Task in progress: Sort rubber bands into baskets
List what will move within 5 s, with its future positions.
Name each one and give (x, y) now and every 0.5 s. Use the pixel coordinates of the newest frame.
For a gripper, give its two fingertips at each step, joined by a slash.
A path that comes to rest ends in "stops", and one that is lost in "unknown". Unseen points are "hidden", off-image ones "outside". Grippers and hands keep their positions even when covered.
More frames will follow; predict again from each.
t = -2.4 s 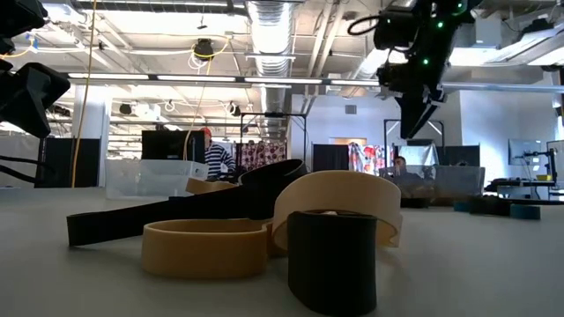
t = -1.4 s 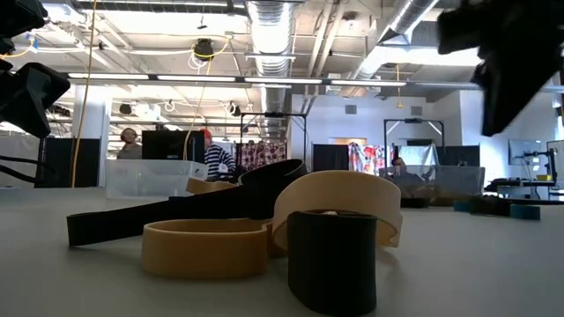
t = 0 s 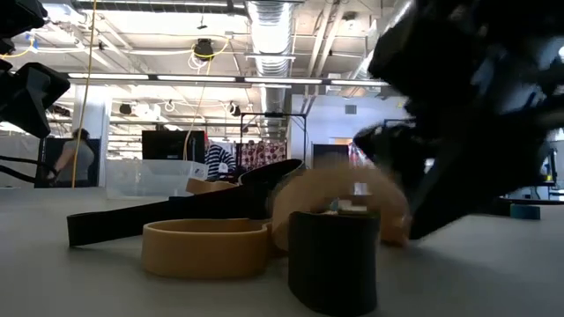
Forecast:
large tan rubber band: (339, 208) (343, 172) (346, 112) (338, 46) (344, 100) (386, 134) (418, 147) (424, 155) (440, 171) (440, 185) (439, 194)
robot's right gripper: (406, 245)/(369, 237) (390, 233)/(389, 233) (341, 9)/(340, 10) (320, 6)/(320, 6) (344, 73)/(344, 73) (388, 108)/(388, 108) (422, 119)/(423, 119) (432, 126)/(432, 126) (444, 156)/(445, 155) (428, 161)/(436, 156) (351, 137)/(358, 139)

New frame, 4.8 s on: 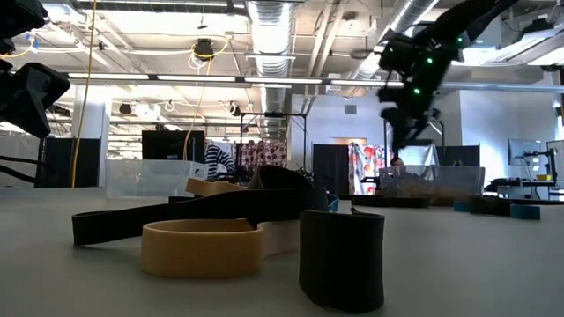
tan rubber band: hidden hidden hidden hidden hidden hidden (281, 151) (307, 100) (389, 110) (418, 137) (417, 174)
robot's right gripper: (387, 151)/(396, 149) (321, 125)/(325, 128) (284, 162)/(290, 163) (275, 180)/(281, 180) (277, 189)/(282, 189) (283, 193)/(284, 193) (277, 143)/(277, 143) (300, 67)/(300, 67) (374, 87)/(375, 87) (417, 130)/(417, 130) (422, 159)/(423, 158)

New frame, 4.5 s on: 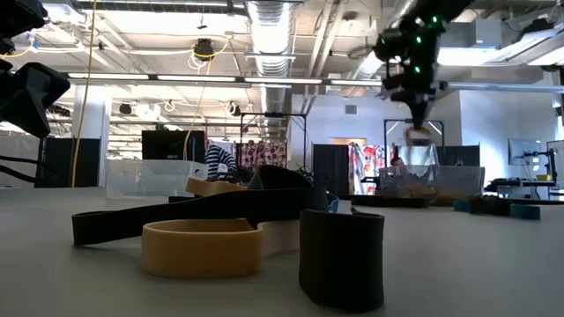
tan rubber band: (418, 137) (417, 174) (417, 189) stops
tan rubber band: (217, 189) (217, 189) (217, 189) (217, 189) (217, 189) (217, 189) (217, 189) (220, 189) (226, 179) (294, 99) (385, 93)
robot's right gripper: (417, 130)/(417, 130) (422, 159)/(423, 158) (392, 156)/(397, 156) (321, 116)/(325, 121) (298, 123)/(300, 128) (263, 149)/(260, 156) (231, 161)/(227, 169) (234, 207)/(233, 209) (237, 178)/(237, 178) (278, 62)/(277, 62) (366, 70)/(366, 70)

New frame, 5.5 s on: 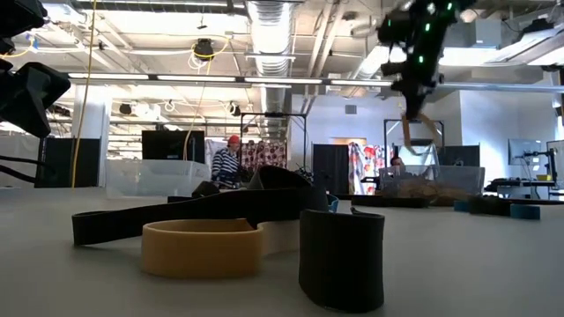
tan rubber band: (420, 134) (431, 177) (428, 184) stops
small black rubber band: (199, 194) (199, 194) (199, 194) (199, 194) (199, 194) (199, 194) (199, 194) (199, 194) (200, 195) (204, 157) (202, 176)
robot's left gripper: (44, 135)/outside (44, 135)/outside (44, 135)/outside (44, 135)/outside (61, 127)/(21, 121) (143, 42)/(139, 20) (195, 73)/(191, 62) (217, 166)/(205, 169) (217, 197)/(208, 203) (215, 153)/(214, 153) (208, 194)/(208, 195)
robot's right gripper: (408, 122)/(408, 122) (420, 173)/(420, 173) (403, 183)/(406, 181) (401, 169)/(408, 165) (406, 125)/(413, 124) (401, 94)/(405, 98) (391, 94)/(388, 101) (376, 123)/(370, 126) (357, 125)/(352, 126) (343, 120)/(342, 119) (346, 119)/(344, 118)

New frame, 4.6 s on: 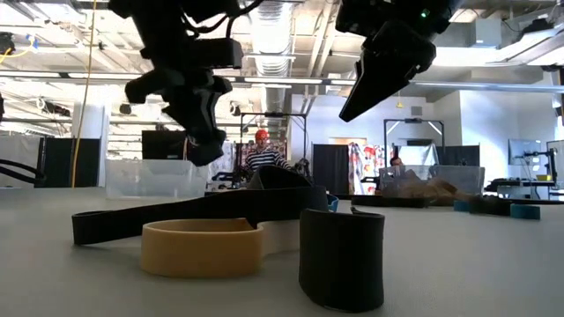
small black rubber band: (205, 148) (202, 183) (199, 196) stops
robot's left gripper: (214, 150)/(214, 150) (206, 204)/(204, 205) (208, 196)/(202, 199) (198, 197)/(197, 197) (202, 181)/(202, 181) (198, 183)/(196, 184) (208, 178)/(205, 181) (215, 198)/(211, 204) (217, 189)/(217, 189) (208, 144)/(208, 144) (181, 147)/(181, 147)

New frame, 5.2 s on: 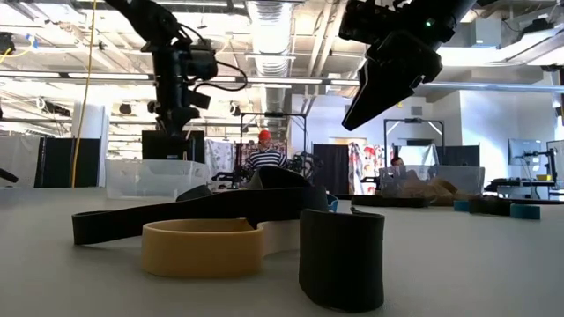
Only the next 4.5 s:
small black rubber band: (196, 195) (196, 195) (196, 195) (196, 195) (195, 195) (189, 194) (184, 194) (176, 193) (168, 192) (162, 191)
robot's left gripper: (174, 148)/(175, 149) (184, 150)/(188, 149) (198, 135)/(194, 132) (193, 164)/(190, 164) (193, 193)/(194, 195) (198, 193)/(200, 197) (200, 204)/(200, 206) (208, 156)/(208, 156) (185, 141)/(185, 141) (169, 159)/(169, 159)

